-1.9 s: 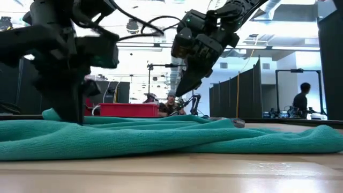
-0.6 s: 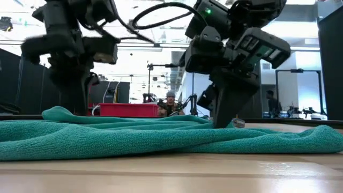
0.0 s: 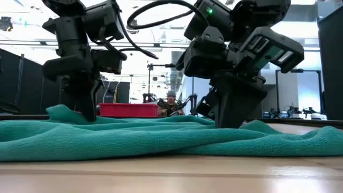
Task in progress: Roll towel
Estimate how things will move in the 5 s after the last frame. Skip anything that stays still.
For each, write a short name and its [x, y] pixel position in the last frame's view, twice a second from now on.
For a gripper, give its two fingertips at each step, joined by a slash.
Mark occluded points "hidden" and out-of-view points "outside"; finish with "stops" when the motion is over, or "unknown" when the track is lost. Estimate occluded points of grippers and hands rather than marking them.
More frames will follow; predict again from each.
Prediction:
left gripper: [90, 121]/[94, 121] [91, 121]/[94, 121] [87, 98]/[90, 98] [82, 89]/[85, 89] [81, 93]/[84, 92] [82, 99]/[86, 98] [79, 106]/[85, 103] [78, 109]/[84, 105] [77, 109]/[83, 105] [75, 109]/[82, 106] [68, 110]/[77, 108]
right gripper: [217, 134]/[225, 136] [217, 134]/[225, 136] [219, 134]/[227, 136] [217, 112]/[223, 113] [215, 100]/[219, 101] [213, 105]/[216, 107] [209, 111]/[212, 112] [206, 114]/[209, 115] [205, 114]/[208, 115] stops

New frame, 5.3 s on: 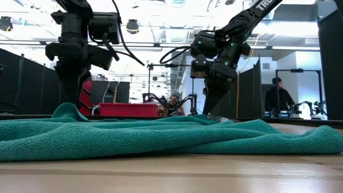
teal towel: [155, 137] [155, 137] [155, 137] [155, 137] [151, 135] [145, 132] [154, 137] stops
left gripper: [66, 110]/[75, 109] [67, 112]/[72, 111] [68, 113]/[71, 113] [71, 108]/[74, 108] [74, 97]/[77, 97] [73, 88]/[77, 88] [81, 98]/[87, 97] [73, 118]/[77, 118] [75, 121]/[79, 121] [79, 120]/[82, 120] [80, 121]/[84, 121]
right gripper: [203, 114]/[206, 115] [204, 114]/[207, 115] [204, 114]/[207, 115] [201, 107]/[204, 108] [203, 99]/[206, 100] [209, 102]/[212, 103] [204, 100]/[208, 102] [201, 99]/[204, 100] [201, 99]/[204, 101] [202, 101]/[205, 103] [204, 105]/[207, 106]

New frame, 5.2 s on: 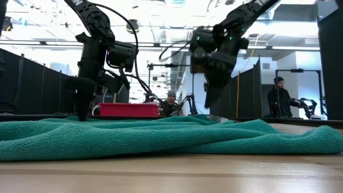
teal towel: [156, 138] [156, 138] [156, 138] [156, 138] [156, 138] [156, 138] [156, 137] [156, 134] [149, 123] [150, 117] [152, 108]
left gripper: [80, 121]/[84, 121] [80, 121]/[84, 121] [80, 121]/[84, 121] [80, 121]/[84, 121] [80, 121]/[83, 121] [79, 121]/[83, 121] [79, 120]/[83, 120] [79, 112]/[83, 112] [84, 83]/[87, 83] [89, 70]/[92, 70] [89, 56]/[93, 56]
right gripper: [205, 107]/[208, 108] [200, 110]/[204, 111] [198, 113]/[201, 114] [199, 115]/[203, 115] [201, 117]/[205, 118] [204, 123]/[208, 124] [202, 117]/[206, 117] [203, 106]/[207, 106] [210, 85]/[213, 86] [212, 78]/[215, 79] [217, 67]/[220, 68]

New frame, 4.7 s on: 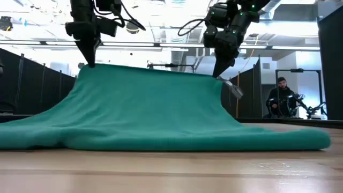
teal towel: [151, 115] [151, 102] [144, 86] [141, 73] [162, 71] [169, 80] [171, 96] [154, 100] [139, 104] [137, 118] [145, 140]
left gripper: [91, 68]/[94, 68] [86, 44]/[89, 44] outside outside outside outside outside outside outside [21, 56]/[26, 56] [26, 65]/[31, 64]
right gripper: [213, 77]/[215, 78] [220, 55]/[223, 57] [243, 26]/[246, 27] [264, 2]/[267, 3] outside outside outside outside [230, 32]/[235, 33] [229, 53]/[233, 54] [226, 78]/[231, 79]

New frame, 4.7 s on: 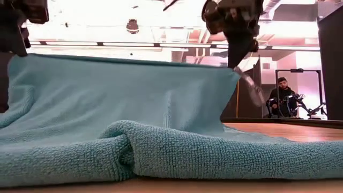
teal towel: [137, 126] [150, 150] stops
left gripper: [21, 56]/[26, 56] [29, 71]/[34, 70] [48, 64]/[54, 63] [90, 95]/[97, 93] [111, 116]/[119, 114] [104, 118]/[113, 118] [106, 118]/[113, 118] [105, 119]/[111, 119] [102, 119]/[107, 119] [97, 113]/[101, 113] [70, 106]/[74, 106]
right gripper: [228, 68]/[233, 69] [224, 84]/[229, 86] [222, 74]/[225, 77] [261, 103]/[267, 105] [284, 122]/[292, 124] [283, 125]/[292, 126] [282, 124]/[290, 125] [280, 123]/[288, 125] [278, 123]/[287, 124] [277, 122]/[285, 123] [267, 121]/[274, 122]

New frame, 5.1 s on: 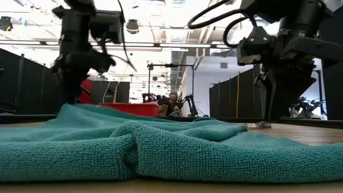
teal towel: [150, 150] [150, 149] [150, 149] [150, 149] [150, 149] [150, 149] [150, 149] [151, 149] [156, 146] [158, 142] [158, 141]
left gripper: [65, 107]/[70, 107] [57, 114]/[67, 114] [66, 112]/[75, 112] [81, 108]/[87, 108] [94, 104]/[98, 104] [94, 104]/[98, 104] [95, 104]/[98, 104] [95, 105]/[99, 104] [95, 105]/[99, 104] [95, 105]/[99, 104] [99, 107]/[103, 106]
right gripper: [265, 121]/[272, 122] [254, 119]/[261, 120] [238, 120]/[244, 121] [221, 122]/[226, 123] [206, 123]/[210, 124] [209, 123]/[214, 123] [212, 123]/[217, 123] [214, 120]/[219, 121] [211, 110]/[215, 111] [223, 107]/[227, 108] [234, 101]/[239, 103]

